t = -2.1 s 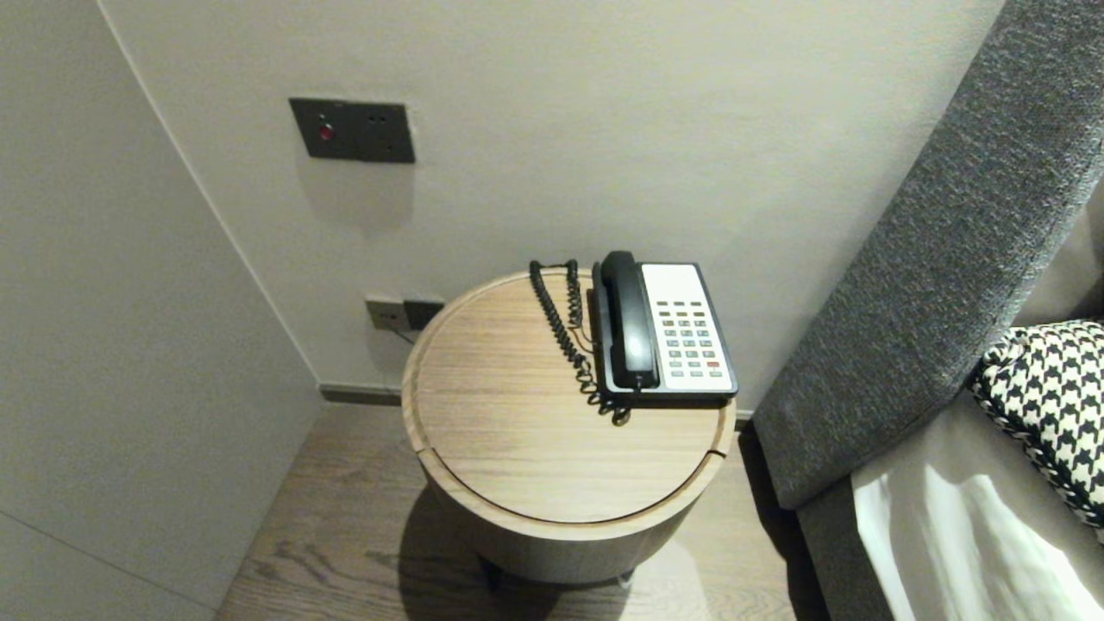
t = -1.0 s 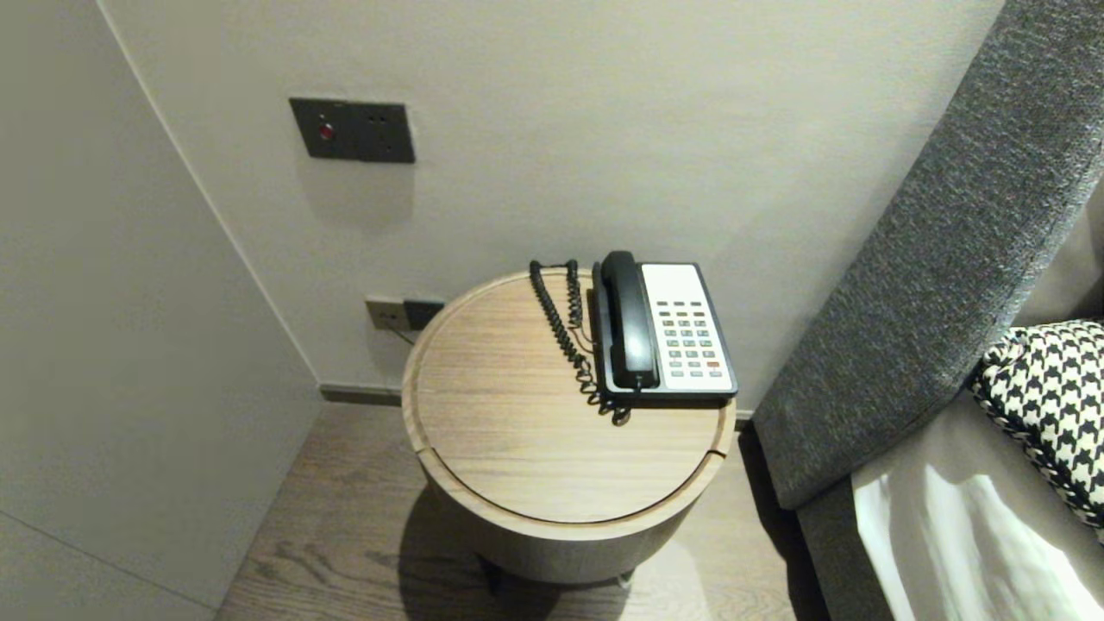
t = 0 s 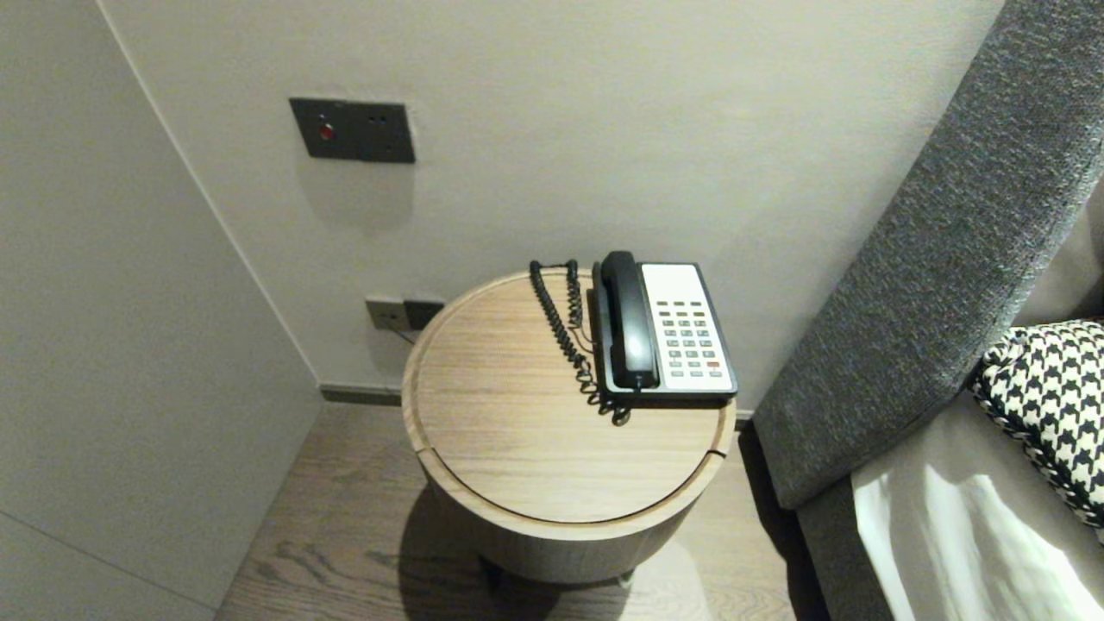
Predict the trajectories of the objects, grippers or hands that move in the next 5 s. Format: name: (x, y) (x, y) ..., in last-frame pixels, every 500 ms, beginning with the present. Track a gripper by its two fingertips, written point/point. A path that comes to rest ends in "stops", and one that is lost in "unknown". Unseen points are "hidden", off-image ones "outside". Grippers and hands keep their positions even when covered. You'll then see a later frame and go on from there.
round wooden nightstand drawer: (568, 478) (568, 478) (568, 478) (568, 478) (568, 478) (568, 478) (568, 478) (568, 483) (569, 507) (571, 535) (573, 563)
gold tissue pack: hidden hidden hidden hidden hidden hidden hidden hidden (585, 524) (585, 559) (585, 594)
robot's right gripper: outside outside (865, 423)/(867, 424) (759, 479)/(761, 481) (704, 463)/(706, 464) (684, 470)/(687, 471) (680, 483)/(682, 483) (681, 496)/(684, 496) (685, 528)/(688, 528) (688, 569)/(691, 569) outside

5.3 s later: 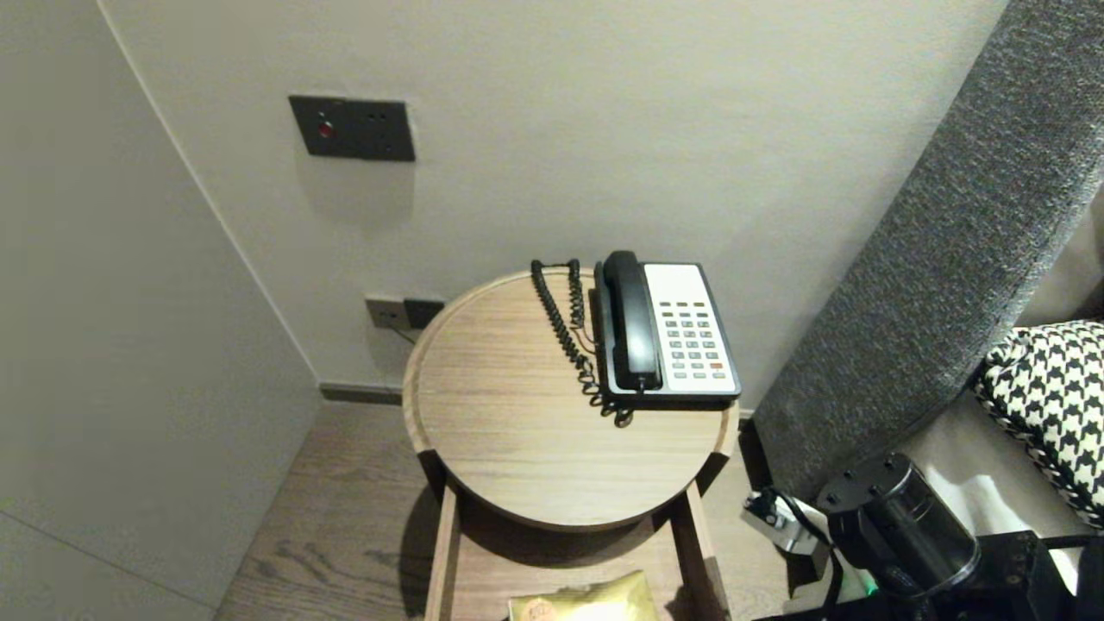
robot's right gripper: outside outside outside outside (768, 558)/(771, 558) (804, 521)/(807, 521) (783, 534)/(808, 522) (750, 565)/(808, 522) (723, 607)/(786, 532) outside/(759, 544) outside/(715, 544)

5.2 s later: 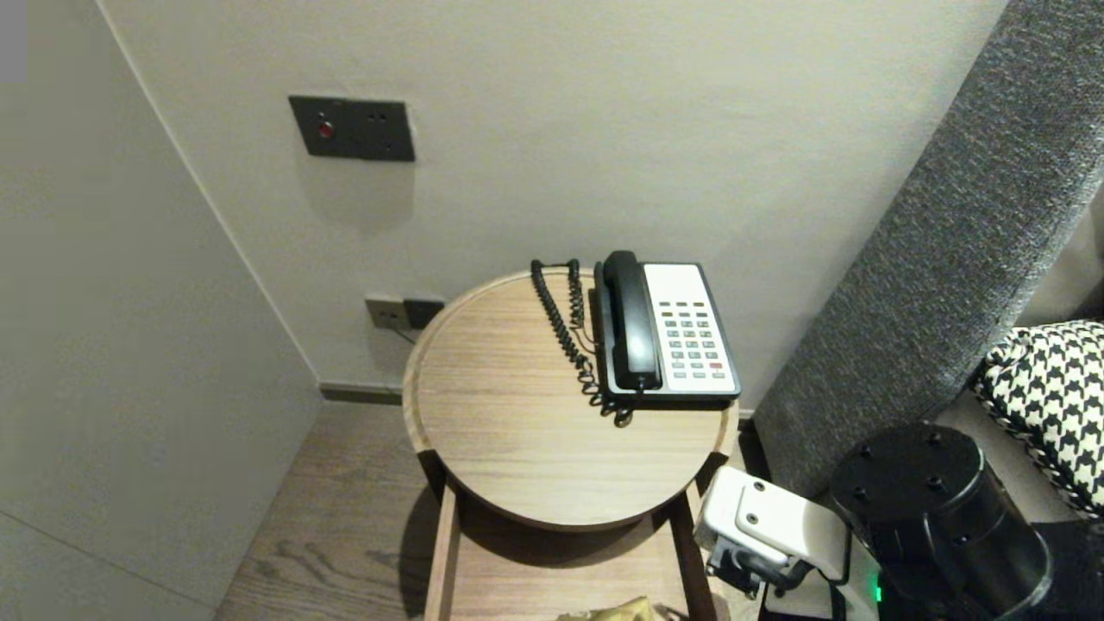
gold tissue pack: (604, 618) (604, 618) (604, 618) (604, 618) (604, 618) (604, 618) (604, 618) (593, 618) (576, 617) stops
robot's right gripper: outside/(709, 535) outside/(707, 529) outside/(703, 536) outside/(708, 556) outside/(661, 555) outside/(639, 600) outside/(630, 610) outside/(627, 619) outside/(611, 609) outside/(609, 597) outside/(616, 599)

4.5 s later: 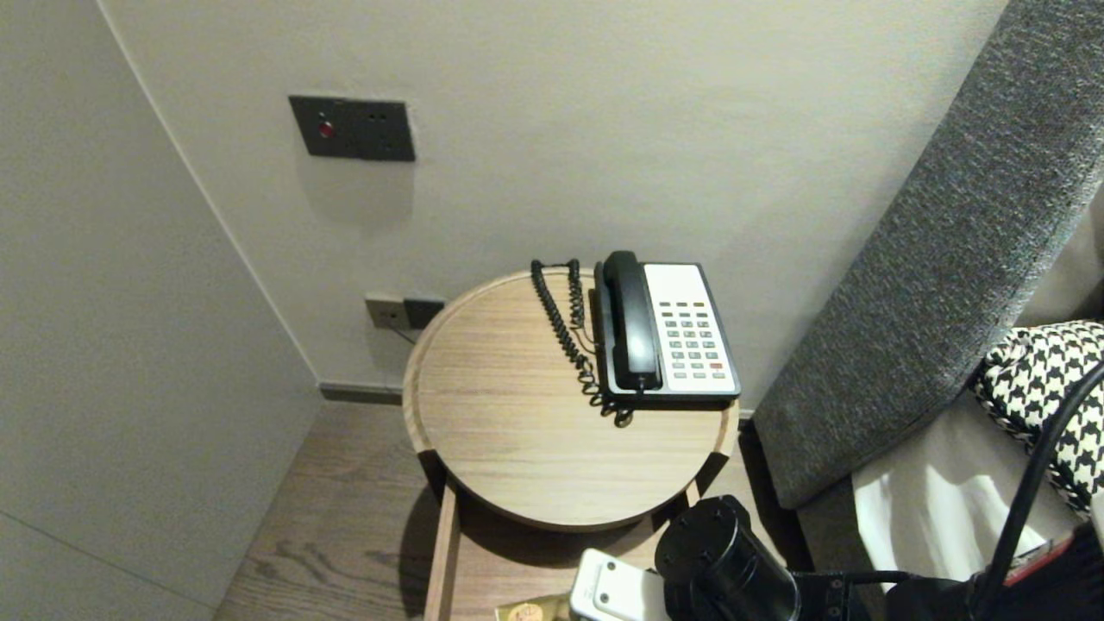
robot's right gripper: outside/(609, 597) outside/(615, 599) outside/(623, 597) outside/(611, 588) outside/(604, 608) outside/(591, 599) outside/(590, 593) outside/(597, 598) outside/(596, 604) outside outside/(590, 606)

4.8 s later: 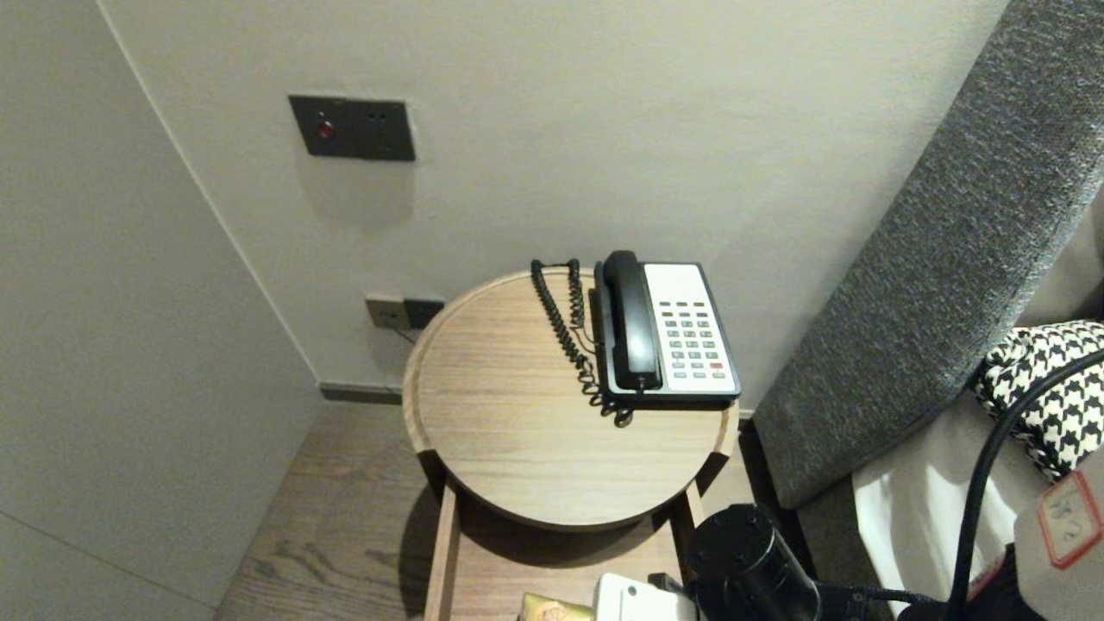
gold tissue pack: (571, 616) (568, 604) (574, 578) (595, 478) (602, 371) (578, 409) (562, 432) (548, 452) stops
robot's right gripper: outside/(596, 618) outside/(583, 587) (572, 619)/(589, 544) (598, 474)/(624, 424) (591, 369)/(629, 349) (565, 402)/(606, 383) (539, 430)/(580, 406) (532, 450)/(572, 423) (523, 456)/(578, 418) (525, 425)/(596, 381) (612, 331)/(649, 317)

